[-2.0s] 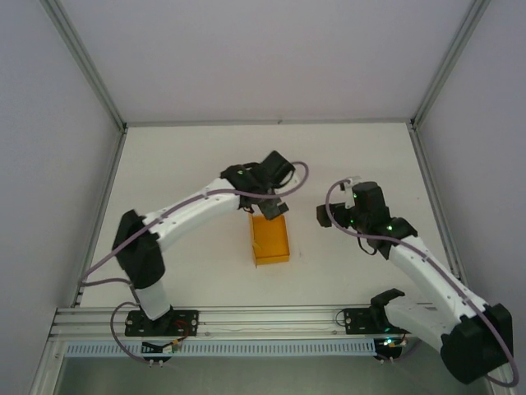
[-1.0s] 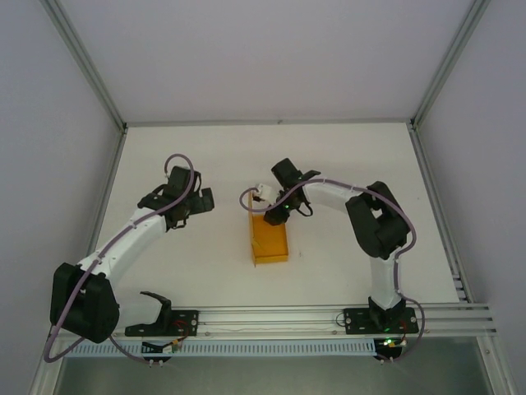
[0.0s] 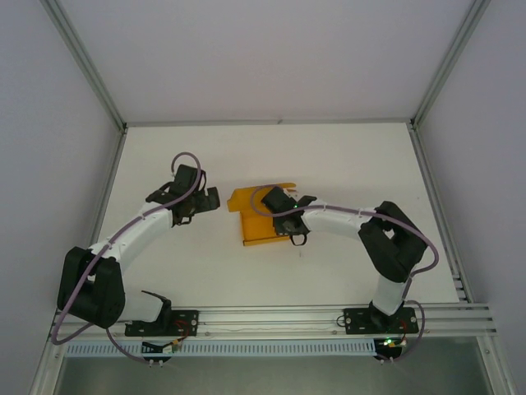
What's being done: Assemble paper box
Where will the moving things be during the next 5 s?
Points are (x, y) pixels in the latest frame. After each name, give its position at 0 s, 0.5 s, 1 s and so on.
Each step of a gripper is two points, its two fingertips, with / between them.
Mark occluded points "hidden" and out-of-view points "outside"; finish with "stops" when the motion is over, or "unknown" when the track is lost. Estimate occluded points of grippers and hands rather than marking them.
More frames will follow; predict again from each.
orange paper box: (264, 215) (264, 215) (264, 215) (263, 214) (262, 208) (264, 196) (268, 194) (267, 196) (266, 200) (263, 210) (259, 217)
robot's left gripper: (181, 198)/(210, 195) (188, 176)/(218, 178) (228, 186)/(246, 203) (233, 197)/(238, 203) (235, 192)/(235, 192) (243, 180)/(244, 180) (248, 176)/(249, 176) (247, 182)/(247, 182) (247, 189)/(247, 189) (239, 197)/(258, 198) (194, 202)/(226, 197)
robot's right gripper: (286, 222)/(292, 222) (281, 196)/(310, 192) (281, 192)/(296, 170) (288, 194)/(291, 188) (288, 190)/(288, 189) (287, 176)/(287, 176) (288, 178)/(289, 177) (288, 182)/(288, 182) (288, 187)/(288, 187) (285, 197)/(285, 196) (282, 202)/(282, 202)

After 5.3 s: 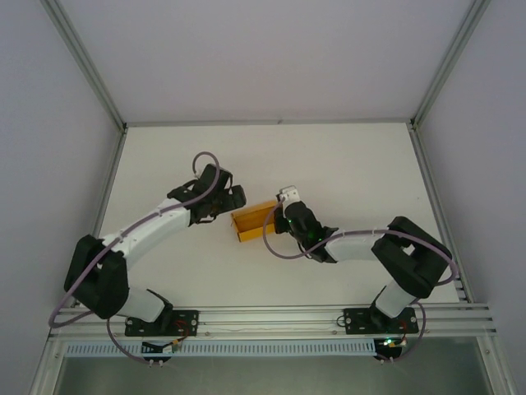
orange paper box: (256, 221) (256, 225) (259, 222) (262, 221) (263, 219) (261, 217) (263, 211) (278, 196) (298, 179) (306, 183) (307, 185)
robot's left gripper: (210, 200)/(238, 194) (223, 220)/(241, 214) (227, 219)/(242, 214) (235, 213)/(246, 211) (241, 205)/(245, 205) (241, 205)/(243, 204) (242, 204)/(244, 203) (231, 183)/(249, 181) (260, 180)/(278, 211) (274, 166)/(284, 196) (281, 179)/(286, 195)
robot's right gripper: (279, 204)/(280, 204) (278, 218)/(282, 216) (284, 229)/(305, 221) (289, 225)/(316, 219) (286, 203)/(310, 207) (273, 211)/(291, 217) (269, 208)/(275, 213) (272, 198)/(278, 202) (310, 173)/(315, 181) (315, 179)/(320, 190) (315, 181)/(320, 192)

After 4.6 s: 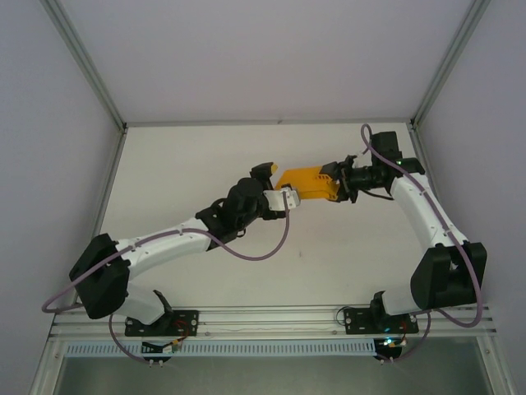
orange paper box: (307, 184) (307, 186) (294, 188) (276, 224) (275, 226) (275, 225) (274, 224) (272, 224) (268, 224) stops
robot's left gripper: (276, 166)/(285, 194) (282, 180)/(286, 195) (268, 188)/(272, 202) (256, 221)/(258, 234) (254, 224)/(257, 236) (255, 223)/(258, 235) (254, 221)/(258, 234) (250, 215)/(257, 233) (226, 196)/(249, 217) (231, 213)/(243, 220) (240, 213)/(240, 213)
robot's right gripper: (316, 179)/(320, 190) (315, 181)/(320, 193) (326, 170)/(347, 185) (305, 192)/(324, 184) (298, 209)/(307, 202) (299, 203)/(299, 203) (298, 204)/(298, 204) (296, 202)/(296, 202) (296, 205)/(296, 205) stops

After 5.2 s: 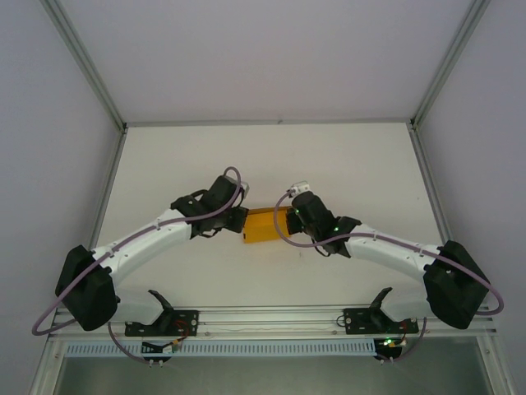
robot's left gripper: (240, 212)/(240, 212) (241, 212)/(241, 212) (241, 214)/(241, 214) (241, 214)/(241, 214) (236, 218)/(236, 218) (239, 225)/(239, 225) (246, 235)/(246, 235) (247, 231)/(247, 231) (247, 231)/(247, 231) (226, 225)/(252, 231) (218, 232)/(244, 230)
robot's right gripper: (294, 207)/(294, 207) (292, 209)/(292, 209) (292, 210)/(292, 210) (292, 210)/(292, 210) (288, 214)/(288, 214) (289, 214)/(289, 214) (292, 217)/(293, 217) (285, 225)/(310, 213) (286, 209)/(304, 205) (286, 210)/(298, 209) (287, 214)/(299, 212)

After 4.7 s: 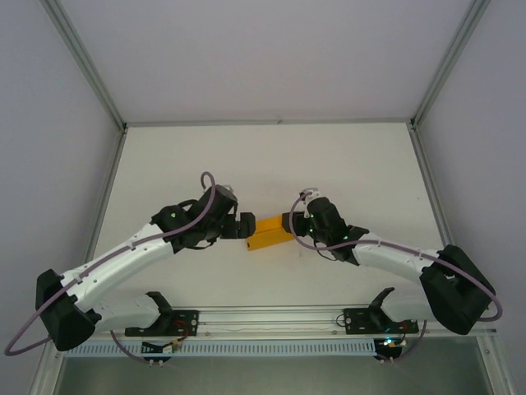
orange paper box: (270, 232) (269, 233) (270, 233) (268, 235) (267, 236) (266, 238) (266, 237) (266, 236) (271, 229) (278, 222) (279, 221)
robot's left gripper: (218, 218)/(248, 220) (220, 239)/(241, 237) (228, 220)/(247, 217) (243, 226)/(246, 226) (244, 227)/(245, 227) (224, 201)/(252, 203) (185, 202)/(217, 197) (172, 210)/(204, 203) (167, 211)/(199, 204) (165, 211)/(197, 204) (154, 202)/(184, 191)
robot's right gripper: (287, 214)/(300, 212) (287, 215)/(299, 214) (287, 217)/(299, 215) (289, 216)/(295, 215) (292, 214)/(294, 213) (279, 209)/(304, 199) (267, 238)/(269, 208) (267, 243)/(264, 219) (273, 224)/(273, 211) (282, 236)/(284, 208) (290, 231)/(304, 205)

